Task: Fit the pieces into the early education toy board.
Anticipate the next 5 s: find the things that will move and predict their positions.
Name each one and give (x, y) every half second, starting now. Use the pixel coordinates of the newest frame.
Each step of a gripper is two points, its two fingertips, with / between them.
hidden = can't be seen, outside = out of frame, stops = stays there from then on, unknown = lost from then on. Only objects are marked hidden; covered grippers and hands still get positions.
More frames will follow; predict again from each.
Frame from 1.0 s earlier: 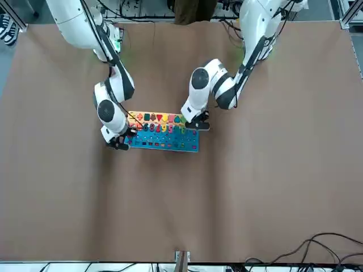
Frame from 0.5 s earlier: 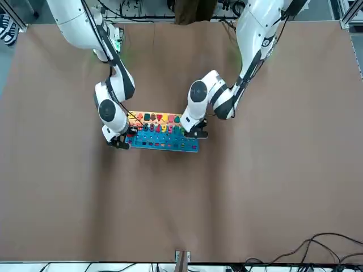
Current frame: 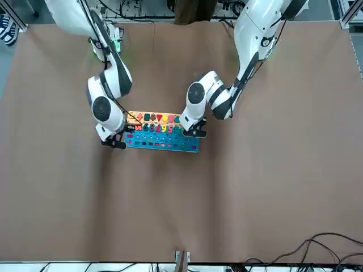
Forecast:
left gripper: (132, 132)/(134, 127) (118, 139)/(120, 134) (111, 141)/(113, 135) (108, 139)/(110, 132) (105, 136)/(107, 130) (106, 137)/(107, 130) (109, 138)/(111, 133) (100, 139)/(102, 133) (80, 132)/(82, 126) (58, 124)/(61, 118) (36, 121)/(39, 116)

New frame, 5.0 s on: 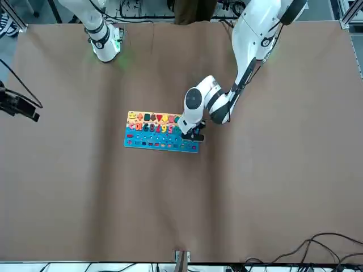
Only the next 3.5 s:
left gripper: (36, 121)/(39, 116) (36, 122)/(39, 116) (35, 121)/(38, 114) (38, 121)/(41, 115) (41, 122)/(44, 116) (44, 123)/(47, 117) (49, 122)/(51, 115) (52, 121)/(55, 114)
right gripper: (190, 135)/(191, 130) (191, 134)/(192, 129) (191, 133)/(192, 128) (208, 134)/(207, 128) (225, 134)/(223, 129) (242, 135)/(239, 130) (279, 112)/(276, 106) (308, 94)/(306, 88)

